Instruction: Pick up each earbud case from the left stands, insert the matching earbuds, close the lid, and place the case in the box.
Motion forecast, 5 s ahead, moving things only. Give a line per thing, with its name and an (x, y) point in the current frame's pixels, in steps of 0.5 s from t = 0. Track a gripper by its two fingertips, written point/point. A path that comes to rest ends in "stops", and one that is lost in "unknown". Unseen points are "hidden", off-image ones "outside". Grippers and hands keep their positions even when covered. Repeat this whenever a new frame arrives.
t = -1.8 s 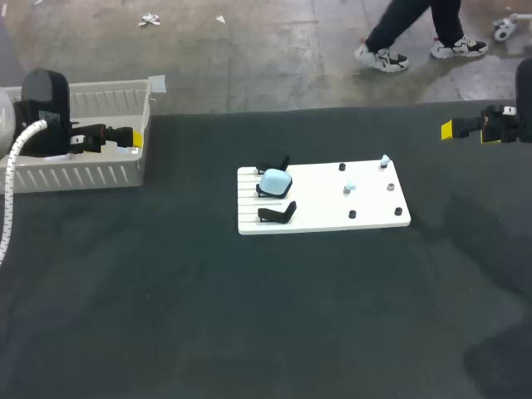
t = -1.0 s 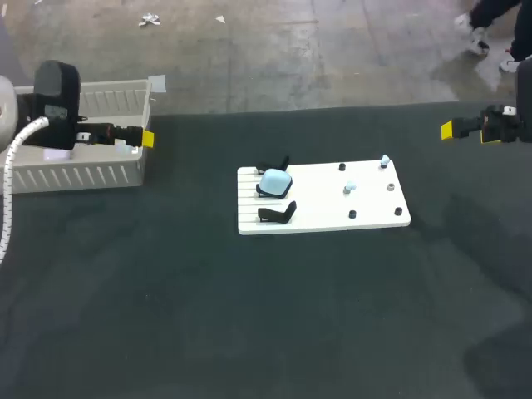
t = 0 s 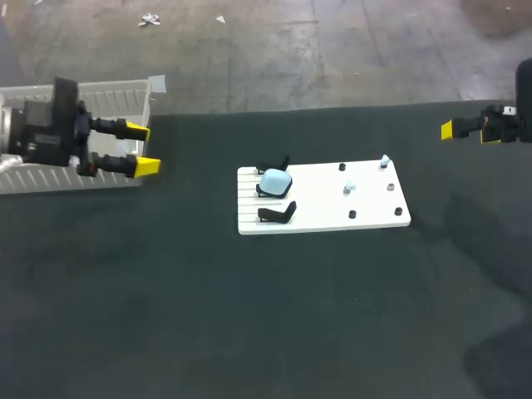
robot's left gripper: (148, 136)/(157, 164) (191, 145)/(204, 181) (201, 145)/(216, 180) (212, 155)/(224, 192) (237, 161)/(244, 195) (257, 166)/(262, 198) (269, 169)/(273, 201) (273, 175)/(276, 199) (273, 177)/(277, 196) stops

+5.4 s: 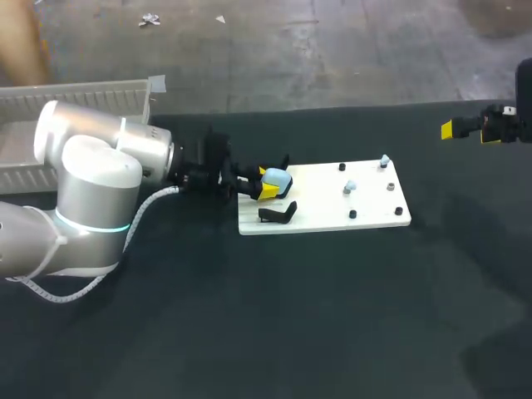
light blue earbud case: (277, 181) (274, 168) (280, 155) (301, 144) (318, 142) (324, 142) (314, 138) (301, 130) (299, 128) stops
robot's left gripper: (275, 182)/(277, 190) (274, 175)/(275, 183) (274, 156)/(276, 164) (300, 143)/(304, 151) (319, 141)/(323, 150) (326, 145)/(330, 154) (312, 142)/(313, 151) (304, 133)/(305, 142) (301, 130)/(302, 140) stops
robot's right gripper: (445, 135)/(483, 138) (445, 135)/(483, 138) (427, 142)/(465, 143) (365, 150)/(401, 144) (340, 151)/(374, 145) (337, 142)/(370, 136) (359, 148)/(396, 140) (387, 157)/(427, 141) (386, 156)/(427, 140) (387, 159)/(428, 142) (380, 164)/(421, 142)

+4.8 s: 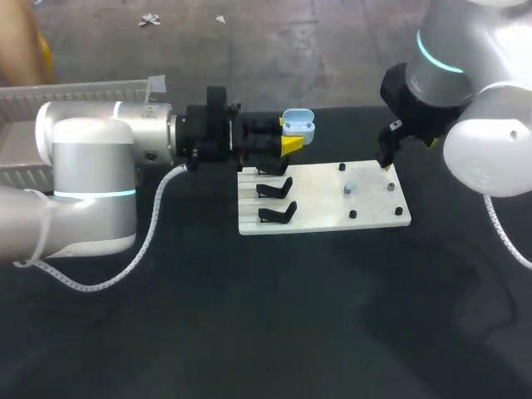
robot's right gripper: (387, 166)/(426, 144) (375, 171)/(416, 150) (381, 173)/(411, 155) (382, 167)/(403, 156) (376, 169)/(402, 155) (378, 166)/(395, 158) (381, 166)/(395, 159) (385, 165)/(392, 161) (385, 156)/(392, 152) (380, 125)/(388, 121) (389, 116)/(398, 112)

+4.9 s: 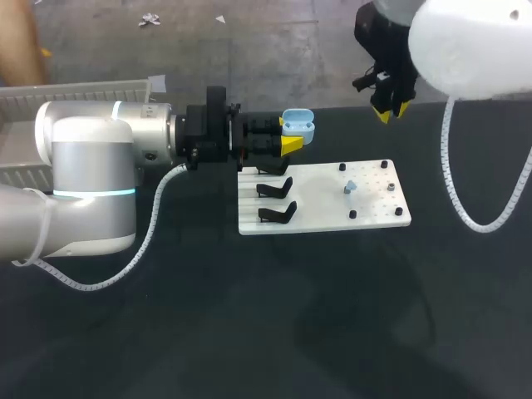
light blue earbud: hidden hidden (376, 110) (357, 115) (350, 117) (341, 117) (319, 115) (305, 114) stops
robot's right gripper: (387, 118)/(395, 114) (387, 111)/(396, 107) (373, 112)/(383, 110) (353, 117)/(364, 118) (351, 115)/(360, 119) (332, 117)/(342, 121) (309, 111)/(319, 114) (304, 114)/(313, 117) (302, 117)/(312, 120) stops

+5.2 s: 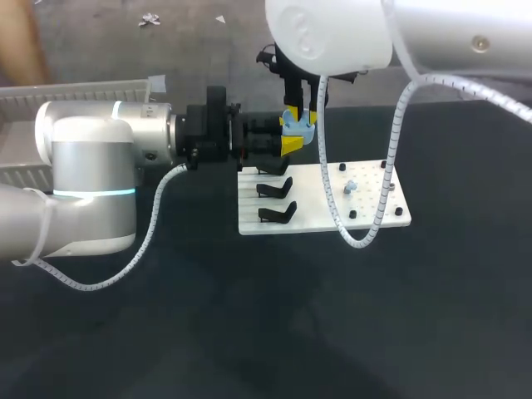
robot's right gripper: (303, 120)/(313, 122) (302, 122)/(311, 124) (302, 124)/(312, 126) (300, 123)/(312, 126) (296, 109)/(314, 115) (310, 121)/(359, 137) (322, 132)/(380, 151) (339, 132)/(394, 154) (349, 162)/(399, 178) (339, 182)/(385, 197) (336, 185)/(377, 200)

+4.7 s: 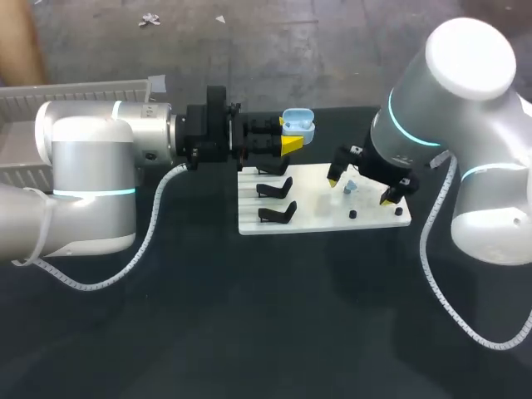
light blue earbud: (350, 186) (350, 186) (350, 186) (350, 186) (350, 186) (350, 187) (352, 186) (354, 177) (348, 163) (330, 139) (310, 119)
robot's right gripper: (337, 185)/(382, 201) (339, 186)/(373, 199) (342, 186)/(364, 194) (344, 188)/(361, 194) (345, 187)/(359, 192) (347, 189)/(356, 192) (347, 188)/(355, 191) (354, 183)/(363, 186) (350, 176)/(359, 176) (326, 141)/(335, 139) (303, 121)/(313, 119)

